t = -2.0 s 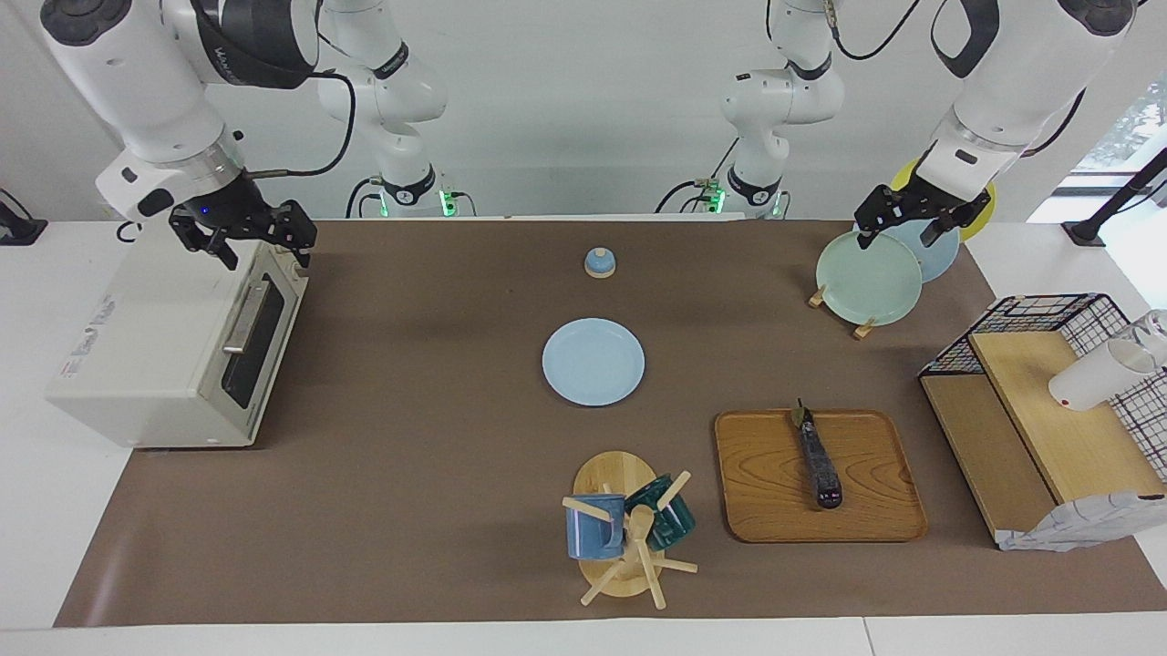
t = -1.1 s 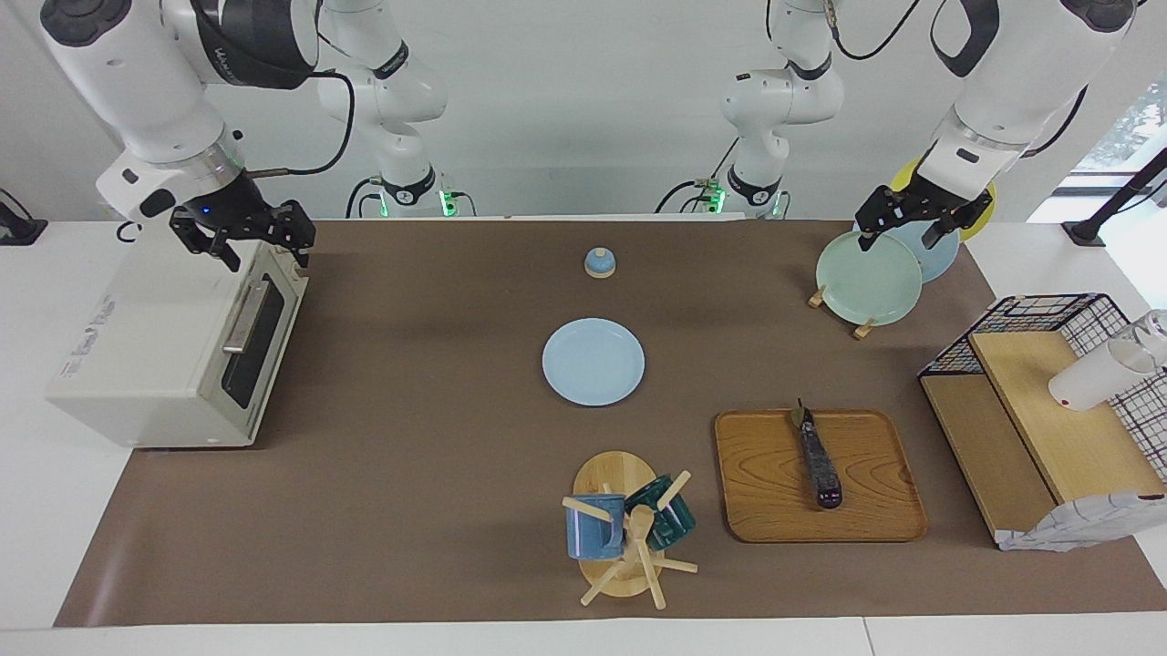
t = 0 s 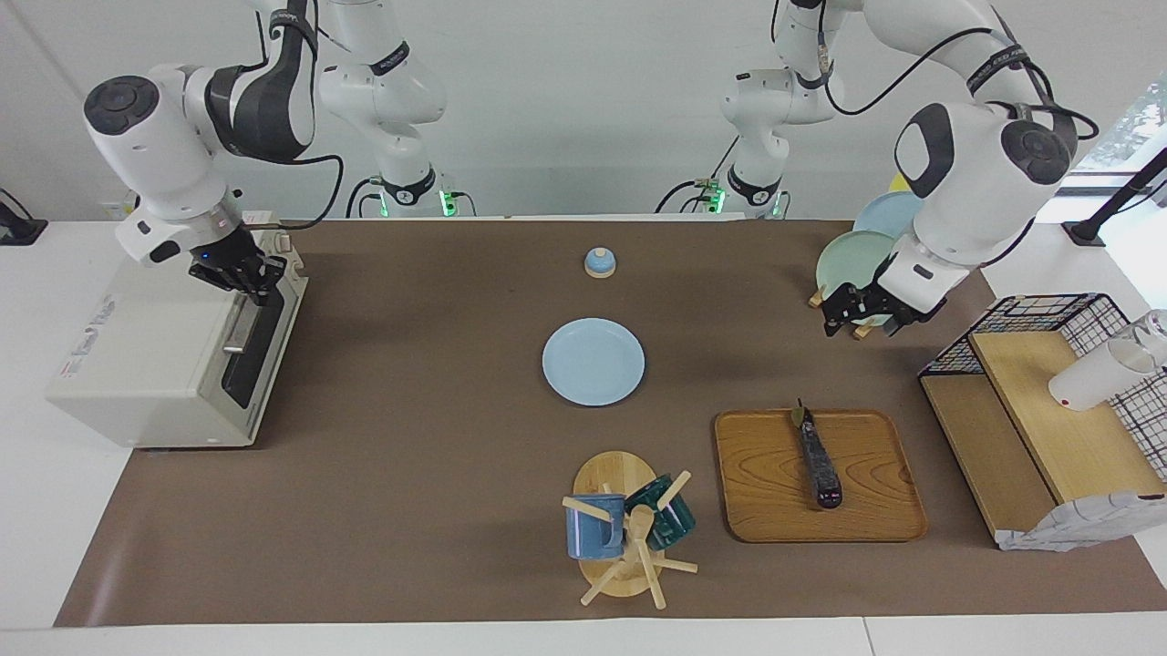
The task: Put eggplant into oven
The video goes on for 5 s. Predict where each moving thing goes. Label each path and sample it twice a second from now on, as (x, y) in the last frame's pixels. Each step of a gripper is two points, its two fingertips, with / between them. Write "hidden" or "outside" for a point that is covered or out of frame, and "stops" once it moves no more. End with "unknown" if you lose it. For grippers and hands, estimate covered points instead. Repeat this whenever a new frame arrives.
dark purple eggplant: (821, 463) (821, 463) (821, 463) (821, 463) (821, 463) (820, 463) (813, 463) (814, 440) (805, 373) (721, 346) (622, 330)
oven door with glass window: (253, 348) (253, 348) (257, 350) (282, 357) (304, 364) (315, 370) stops
robot's left gripper: (832, 333)/(886, 333) (808, 385)/(859, 384) (792, 419)/(841, 418) (780, 437)/(828, 437) (783, 439)/(832, 441) (784, 439)/(828, 441) (800, 442)/(815, 443) (802, 425)/(817, 426) (797, 351)/(812, 352) (680, 312)/(695, 313) (593, 310)/(607, 311)
robot's right gripper: (260, 302)/(261, 302) (256, 305)/(257, 305) (265, 307)/(265, 307) (332, 329)/(332, 329) (358, 348)/(359, 348) (374, 368)/(374, 368) (389, 357)/(390, 356) (399, 349)/(399, 349) (411, 351)/(422, 350) (399, 352)/(429, 348) (398, 352)/(430, 348)

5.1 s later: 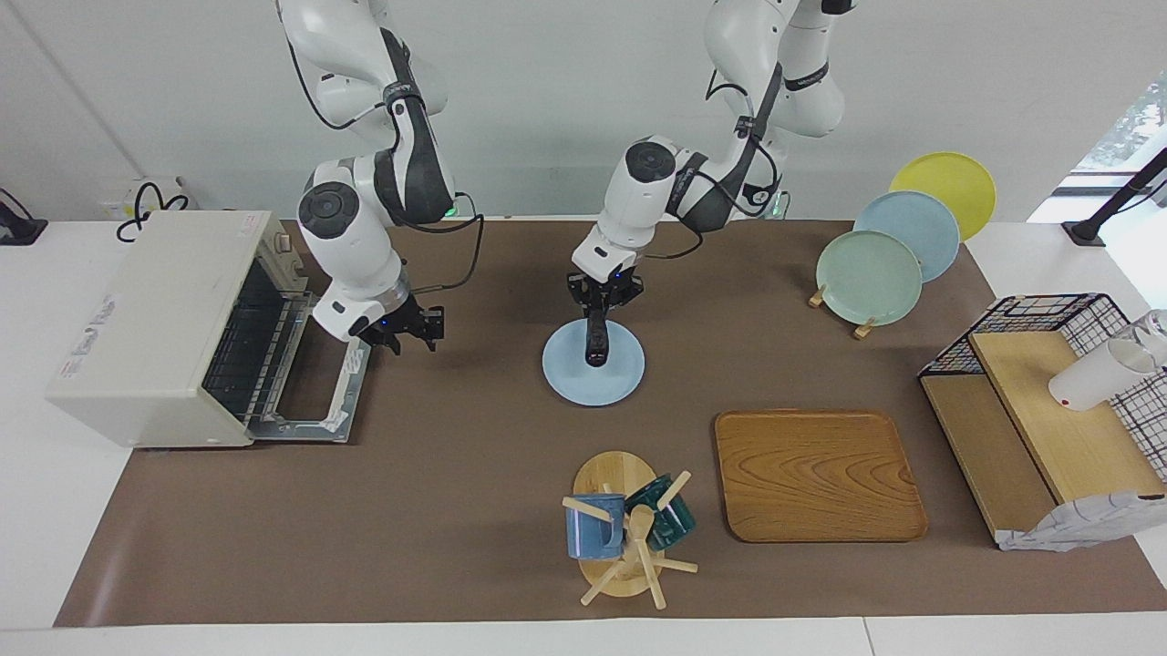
dark purple eggplant: (596, 326) (591, 343) (591, 344) (591, 344) (591, 344) (591, 344) (587, 343) (537, 332) (431, 315) (292, 324) (249, 342)
light blue plate: (593, 361) (593, 361) (593, 361) (593, 361) (593, 361) (593, 361) (591, 361) (542, 349) (437, 327) (300, 334) (265, 339)
robot's left gripper: (585, 317)/(598, 317) (575, 328)/(601, 328) (574, 324)/(619, 324) (681, 346)/(728, 347) (775, 349)/(822, 354) (825, 342)/(873, 348) (860, 312)/(913, 314) (864, 278)/(923, 275) (864, 262)/(923, 259) stops
robot's right gripper: (398, 352)/(430, 348) (399, 352)/(431, 348) (448, 341)/(481, 336) (498, 326)/(530, 322) (638, 322)/(665, 314) (633, 349)/(656, 341) (636, 349)/(641, 347) (614, 338)/(616, 337) (489, 319)/(491, 319) (352, 324)/(354, 324) (317, 326)/(319, 326)

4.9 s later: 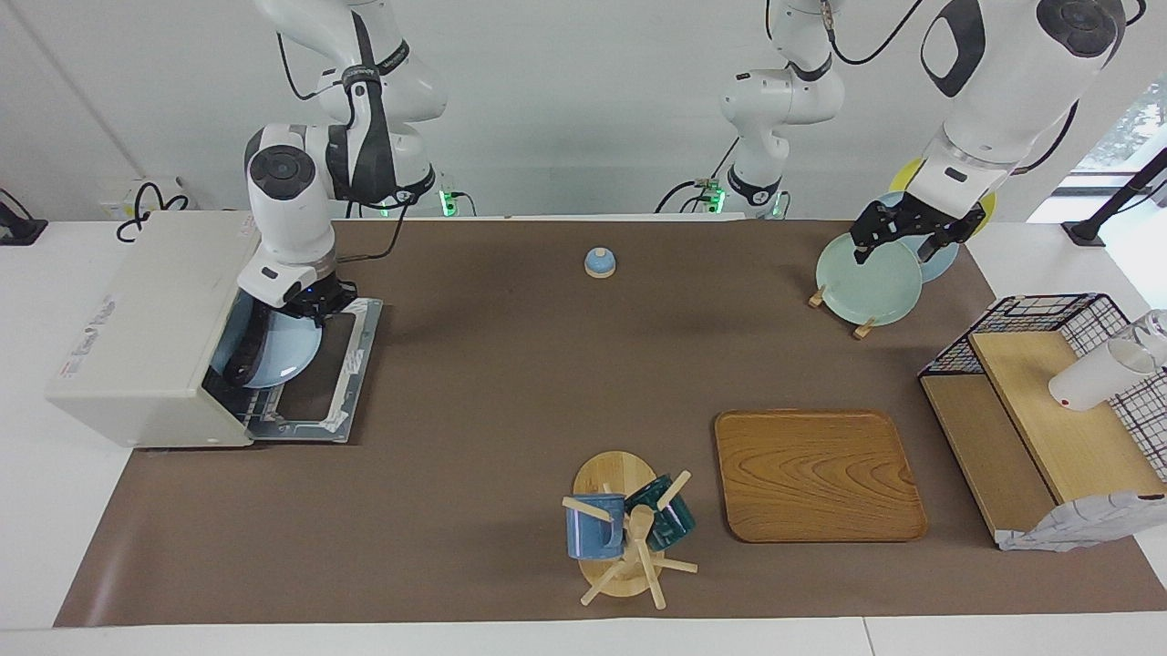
dark purple eggplant: (250, 343) (240, 341) (245, 341) (246, 341) (246, 341) (245, 341) (222, 339) (201, 339) hidden hidden hidden
light blue plate: (266, 339) (254, 339) (260, 339) (261, 339) (261, 339) (259, 339) (235, 333) (212, 335) stops
oven door with glass window: (315, 370) (315, 370) (315, 370) (315, 370) (315, 370) (314, 369) (290, 359) (257, 350) stops
robot's left gripper: (864, 259)/(922, 256) (865, 248)/(925, 246) (864, 236)/(924, 234) (854, 223)/(913, 221) stops
robot's right gripper: (318, 324)/(319, 324) (303, 323)/(307, 323) (331, 328)/(354, 323) (392, 365)/(393, 365) (374, 371)/(374, 371) (371, 371)/(371, 371) (335, 342)/(336, 341) (258, 316)/(258, 315) (248, 283)/(275, 274) (253, 261)/(321, 252) (253, 256)/(320, 252)

